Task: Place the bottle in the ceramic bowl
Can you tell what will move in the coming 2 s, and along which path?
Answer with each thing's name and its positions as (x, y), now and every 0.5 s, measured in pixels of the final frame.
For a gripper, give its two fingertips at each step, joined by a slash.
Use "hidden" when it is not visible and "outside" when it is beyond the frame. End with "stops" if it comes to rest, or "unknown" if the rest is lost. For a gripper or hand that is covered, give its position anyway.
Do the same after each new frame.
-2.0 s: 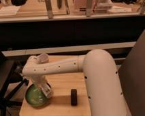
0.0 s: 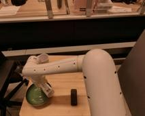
robot's right gripper: (44, 85)/(42, 86) (44, 85)/(43, 86) (44, 85)/(42, 86) (46, 82)/(40, 88) (47, 79)/(33, 90)

